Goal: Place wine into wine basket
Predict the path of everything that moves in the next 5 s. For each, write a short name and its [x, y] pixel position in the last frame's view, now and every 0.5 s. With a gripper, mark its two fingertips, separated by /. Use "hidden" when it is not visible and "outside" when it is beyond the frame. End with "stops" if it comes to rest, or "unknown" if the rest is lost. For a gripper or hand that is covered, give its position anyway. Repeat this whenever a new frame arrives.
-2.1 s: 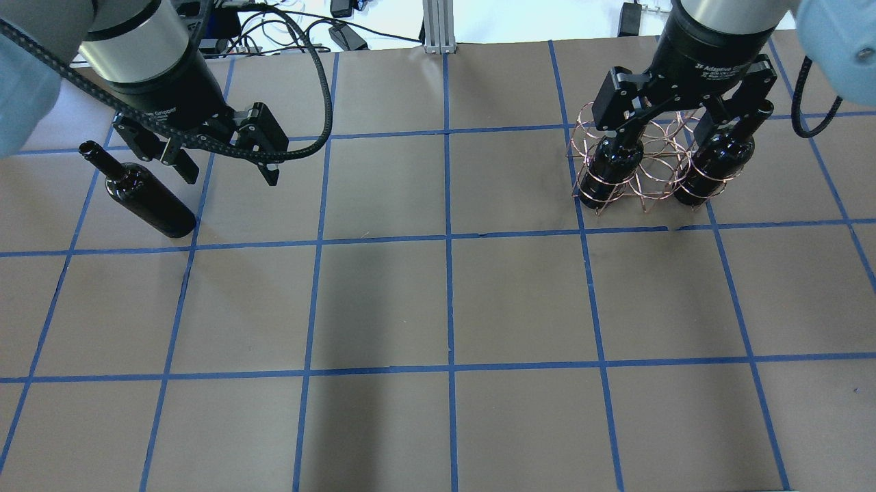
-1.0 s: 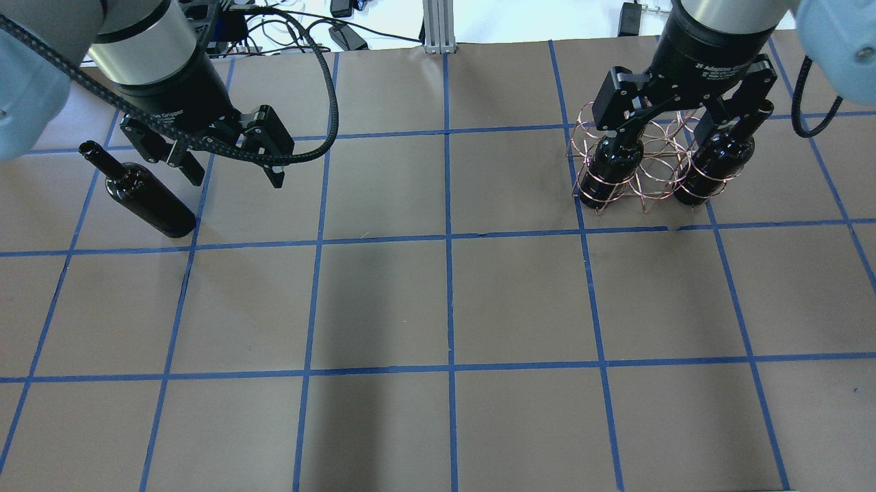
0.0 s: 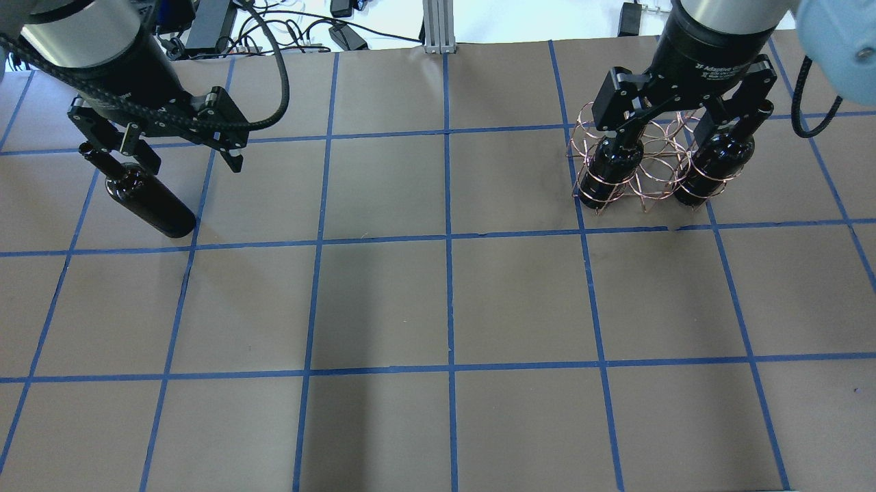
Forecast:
dark wine bottle: [145, 195] [145, 195] [145, 195] [145, 195] [145, 195] [145, 195] [145, 195] [146, 193] [150, 187] [178, 171] [262, 179]
robot's left gripper: [162, 169]/[238, 167] [75, 142]/[146, 141] [36, 136]/[100, 138] [49, 138]/[106, 143] [68, 148]/[121, 153] [77, 155]/[127, 160] [86, 162]/[127, 166] [95, 167]/[122, 169] [101, 168]/[119, 170] [131, 142]/[151, 143] [226, 145]/[248, 144]

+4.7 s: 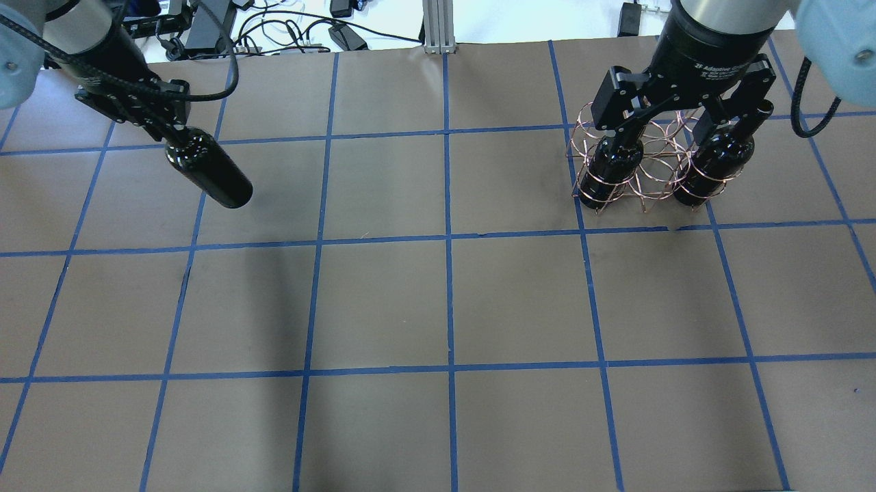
dark wine bottle: [204, 163] [296, 189] [354, 237] [409, 287] [423, 308] [427, 319] stops
robot's left gripper: [163, 136]/[184, 137] [264, 162]/[287, 161] [350, 220]/[373, 221] [389, 263]/[413, 264] [403, 286]/[426, 287] [409, 296]/[431, 298] [412, 295]/[435, 297] [411, 295]/[433, 297] [410, 296]/[432, 298] [410, 297]/[433, 299] [394, 283]/[451, 288]

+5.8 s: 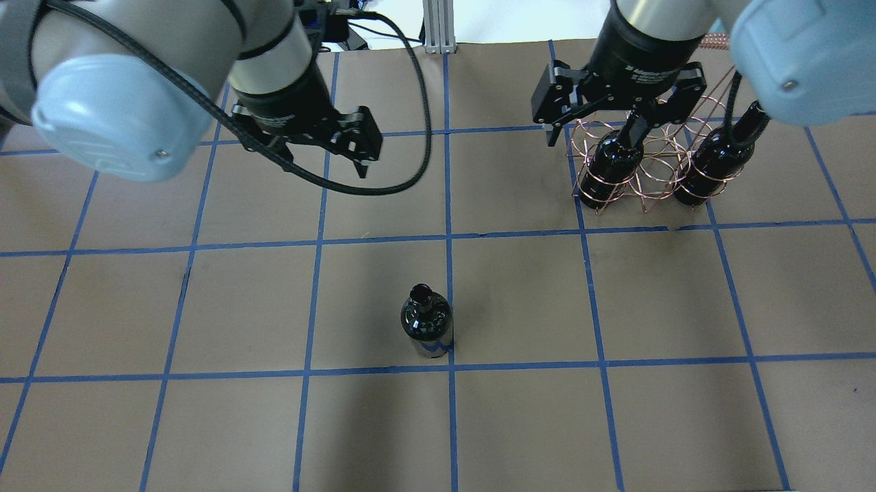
dark wine bottle: [427, 321] [427, 321] [427, 321] [427, 321] [427, 321] [426, 319] [444, 304] [481, 277] [519, 250] [614, 223] [690, 194]
robot's left gripper: [292, 166]/[360, 171] [142, 140]/[212, 145] [86, 152]/[157, 152] [77, 149]/[150, 149] [81, 149]/[155, 150] [85, 154]/[157, 154] [90, 154]/[161, 155] [97, 153]/[168, 155] [95, 152]/[168, 155] [139, 153]/[212, 157] [179, 164]/[254, 167]
robot's right gripper: [555, 140]/[632, 142] [446, 160]/[518, 165] [395, 246]/[463, 248] [399, 284]/[464, 287] [402, 300]/[458, 305] [411, 309]/[445, 312] [414, 303]/[437, 304] [437, 276]/[461, 278] [513, 239]/[538, 240] [620, 208]/[647, 207] [726, 179]/[753, 174]

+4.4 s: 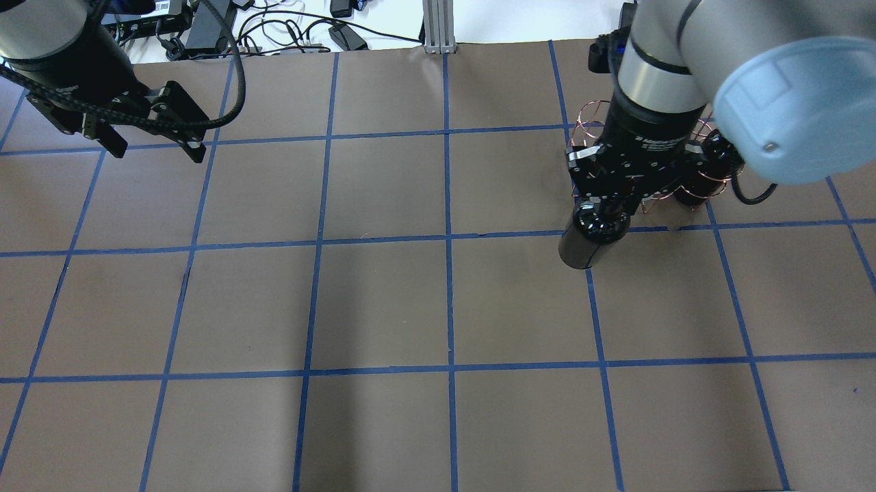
dark wine bottle: [597, 227] [682, 203] [721, 157] [711, 138] [703, 122] [698, 125] [692, 134] [682, 146] [674, 154] [669, 161] [669, 161]
robot's left gripper: [126, 152]/[199, 156] [177, 163]/[252, 165] [182, 167]/[257, 169] [184, 168]/[259, 170] stops
robot's right gripper: [600, 212]/[626, 211] [711, 187]/[738, 183] [756, 128]/[783, 123] [748, 97]/[773, 92] [736, 95]/[761, 90] [731, 98]/[755, 93] [725, 106]/[748, 101] [714, 117]/[735, 112] [702, 127]/[727, 121] [697, 112]/[757, 97] [710, 94]/[788, 76]

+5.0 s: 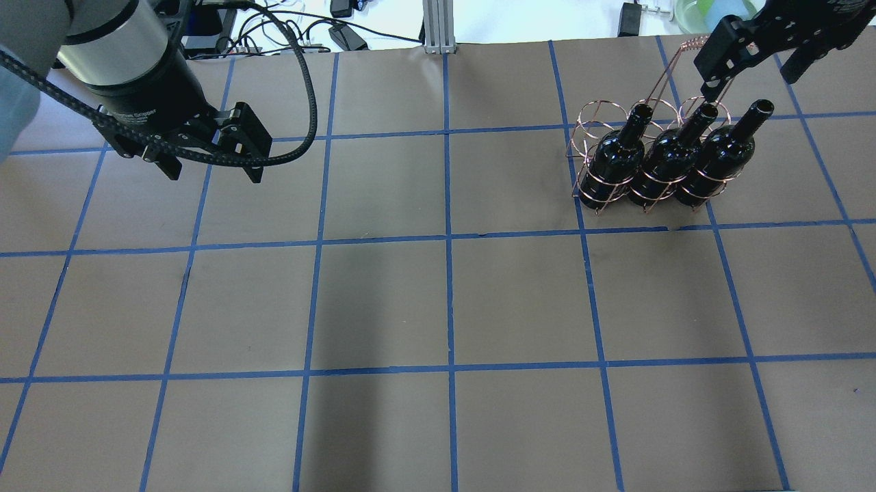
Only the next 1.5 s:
robot's right gripper: [712, 95]/[789, 77] [649, 105]/[734, 95] [639, 108]/[722, 100] [633, 110]/[716, 103]

